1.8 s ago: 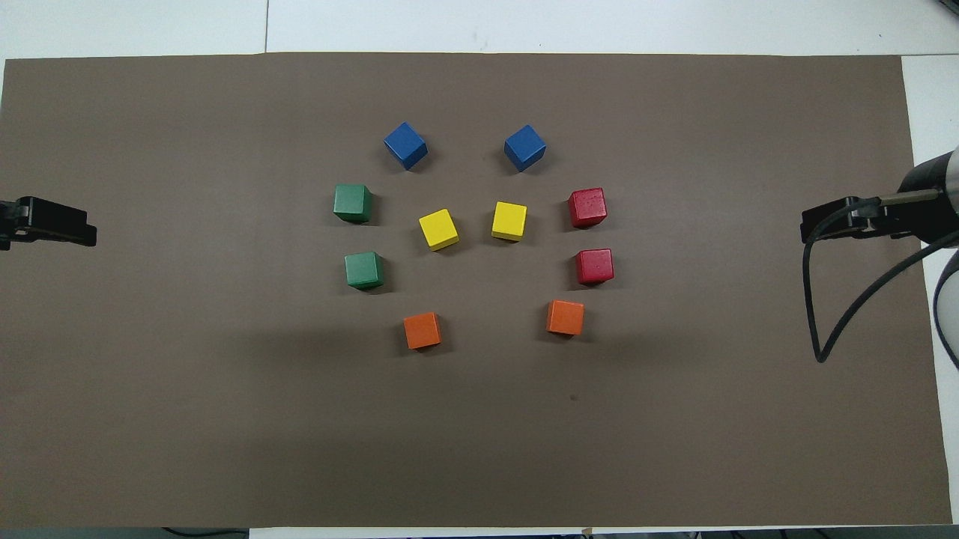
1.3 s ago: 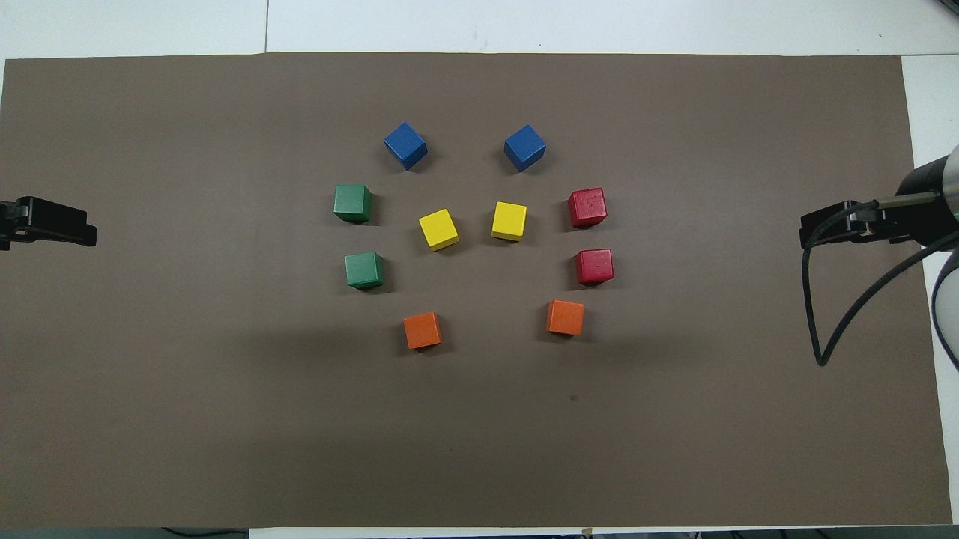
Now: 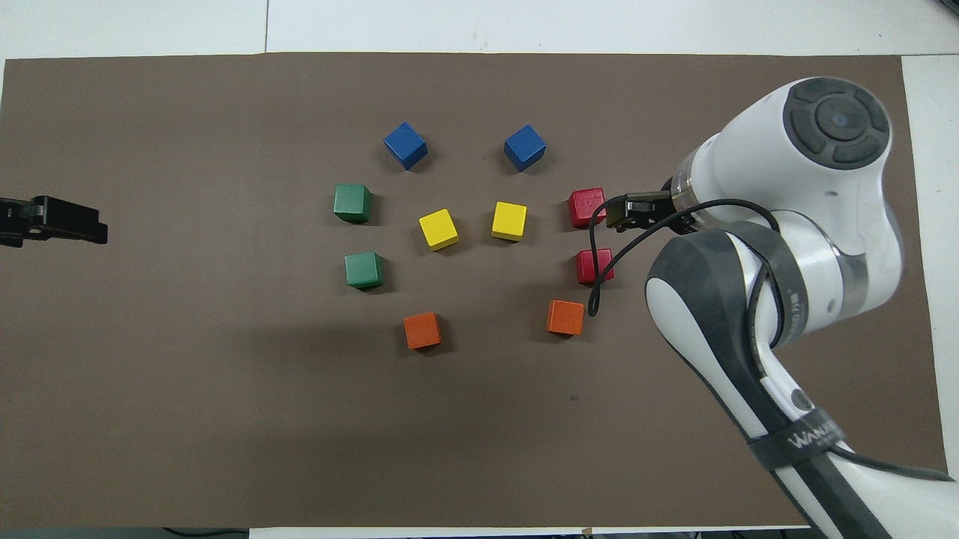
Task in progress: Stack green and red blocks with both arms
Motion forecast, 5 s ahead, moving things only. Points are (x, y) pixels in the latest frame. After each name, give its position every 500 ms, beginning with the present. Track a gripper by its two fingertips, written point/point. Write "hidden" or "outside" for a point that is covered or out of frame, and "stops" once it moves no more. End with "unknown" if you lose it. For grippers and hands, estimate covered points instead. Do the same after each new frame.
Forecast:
green block: (363, 269) (363, 269) (363, 269) (363, 269) (363, 269) (363, 269) (363, 269) (296, 251) (182, 270) (114, 289) (130, 299)
red block: (595, 265) (595, 265) (595, 265) (595, 265) (678, 229) (737, 213) (739, 220) (731, 228) (731, 228) (731, 228) hidden
robot's left gripper: (138, 228)/(62, 229) (278, 247)/(211, 246) (354, 244)/(298, 246) (387, 250)/(335, 254) (390, 257)/(339, 262) (389, 265)/(342, 272) (380, 266)/(352, 271) (310, 240)/(278, 248) (179, 268)/(144, 271) (137, 292)/(105, 294) (151, 297)/(121, 299)
robot's right gripper: (675, 223)/(613, 223) (644, 248)/(587, 249) (627, 257)/(574, 258) (611, 263)/(578, 264) (716, 217)/(682, 219) (767, 206)/(735, 209) (758, 216)/(727, 220) (755, 222)/(724, 226) (772, 214)/(720, 222) (757, 172)/(690, 181) (637, 163)/(579, 171)

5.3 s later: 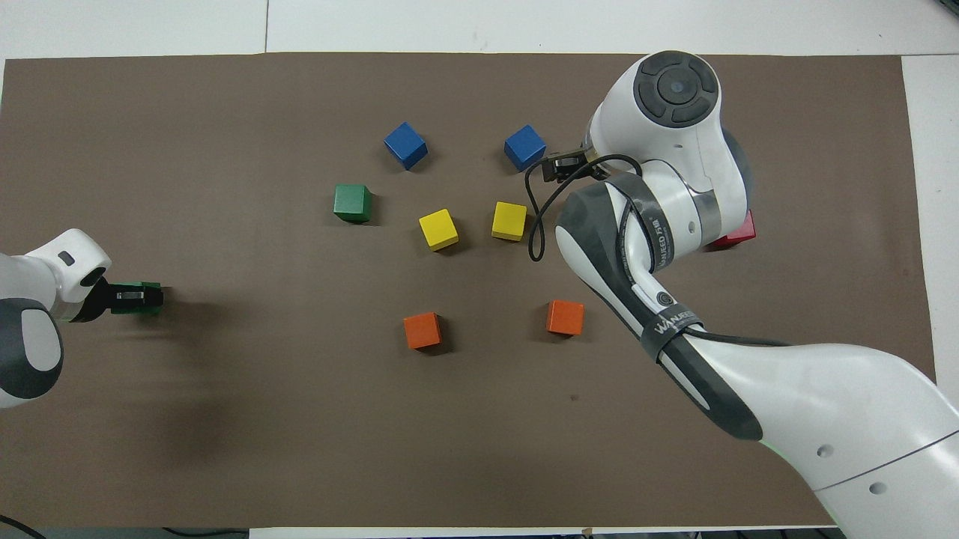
green block: (352, 202) (352, 202) (352, 202) (352, 202) (352, 202) (352, 202) (352, 202) (352, 202) (352, 203) (336, 202) (237, 203)
red block: hidden (587, 207) (588, 207) (592, 210) (628, 204) (760, 200) (775, 201) (763, 205) (752, 212) (747, 216) (746, 217)
robot's left gripper: (158, 297)/(129, 298) (163, 299)/(134, 300) (160, 293)/(125, 294) (138, 262)/(81, 261) (243, 205)/(184, 202) (341, 190)/(288, 186) (361, 182)/(310, 176) (371, 195)/(321, 187) (372, 200)/(327, 193) (362, 202)/(334, 198) (253, 186)/(218, 186)
robot's right gripper: (621, 167)/(564, 174) (630, 181)/(576, 187) (621, 195)/(569, 201) (616, 207)/(572, 213) (658, 200)/(625, 203) (792, 204)/(757, 212) (799, 205)/(766, 213) (781, 213)/(748, 219) (773, 216)/(741, 222) stops

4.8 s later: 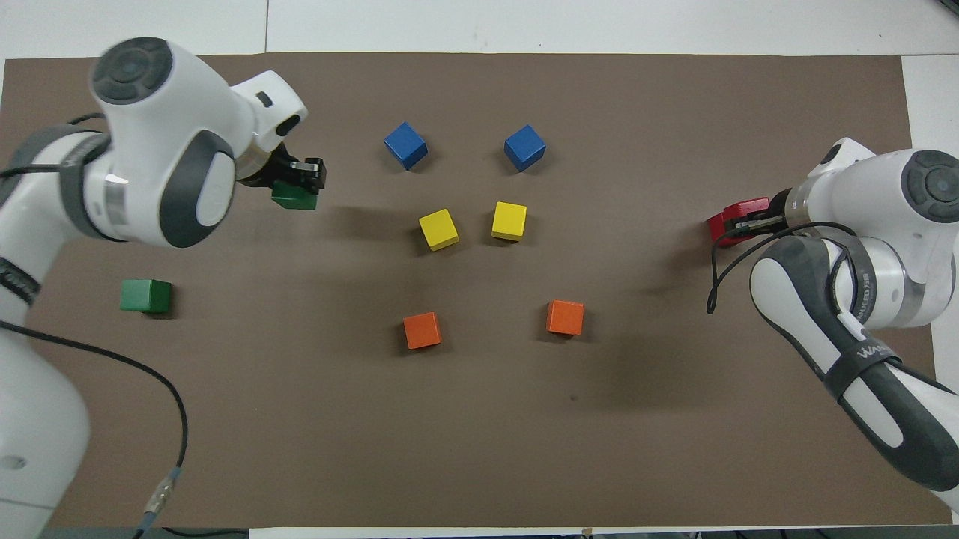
green block: (295, 190) (136, 225) (102, 261) (110, 274) (114, 282) (118, 288) stops
robot's left gripper: (320, 186)/(288, 184) (161, 216)/(125, 215) (121, 254)/(88, 255) (126, 268)/(94, 269) (130, 277)/(98, 278) (135, 281)/(103, 283) (136, 287)/(105, 288) (144, 287)/(89, 288) (104, 250)/(43, 250) (97, 209)/(27, 219) (101, 218)/(27, 226)
robot's right gripper: (769, 220)/(737, 226) (769, 220)/(737, 226) (761, 220)/(729, 227) (761, 220)/(730, 227) (763, 220)/(731, 226) (763, 220)/(732, 226) (767, 220)/(735, 226) (767, 220)/(735, 226) (781, 218)/(727, 228) (831, 208)/(766, 220) (918, 241)/(833, 256)

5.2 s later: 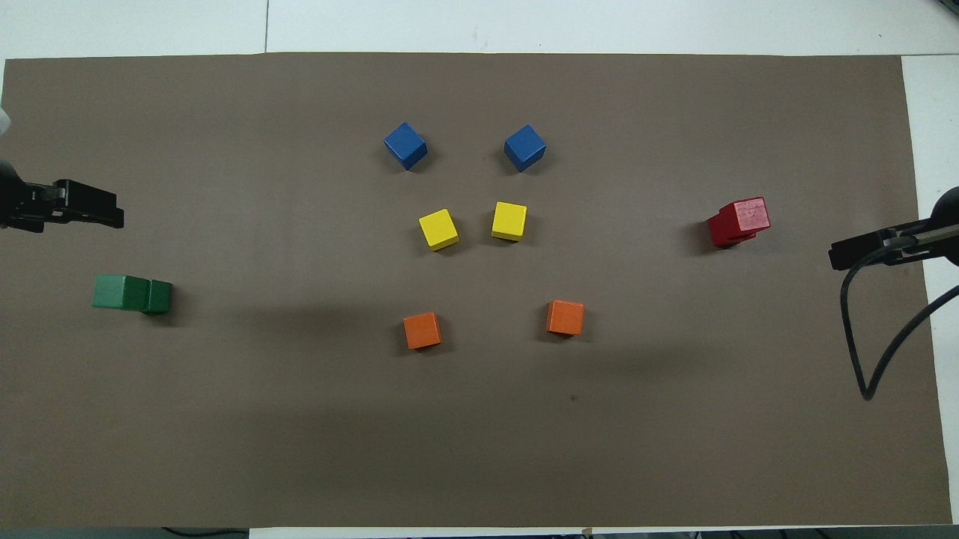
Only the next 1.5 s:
robot's left gripper: (118, 217)/(41, 222) (106, 224)/(25, 227) (116, 244)/(37, 247) (107, 229)/(26, 233)

